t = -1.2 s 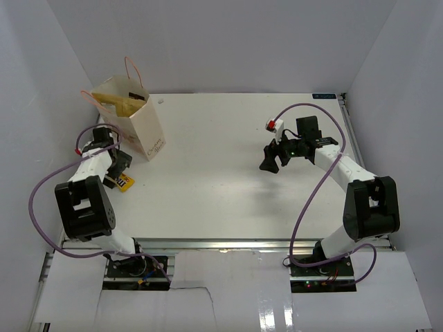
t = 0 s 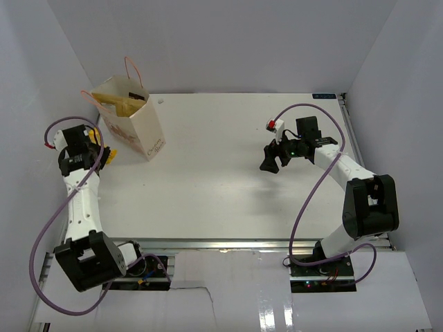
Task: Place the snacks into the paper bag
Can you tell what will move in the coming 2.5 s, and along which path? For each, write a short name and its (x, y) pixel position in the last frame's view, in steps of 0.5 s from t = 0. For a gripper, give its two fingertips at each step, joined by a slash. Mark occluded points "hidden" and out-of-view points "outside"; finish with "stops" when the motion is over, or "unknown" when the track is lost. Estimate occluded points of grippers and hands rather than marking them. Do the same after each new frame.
yellow candy packet: (102, 146) (109, 105) (123, 77) (131, 86) hidden hidden
robot's left gripper: (104, 157)/(106, 153) (72, 78)/(74, 73) (127, 90)/(128, 86) (126, 96)/(130, 81) (140, 97)/(156, 92) (198, 169)/(213, 177)
robot's right gripper: (260, 167)/(269, 155) (260, 167)/(269, 155) (260, 167)/(269, 155) (260, 167)/(269, 155) (267, 158)/(281, 146) (291, 141)/(313, 133)

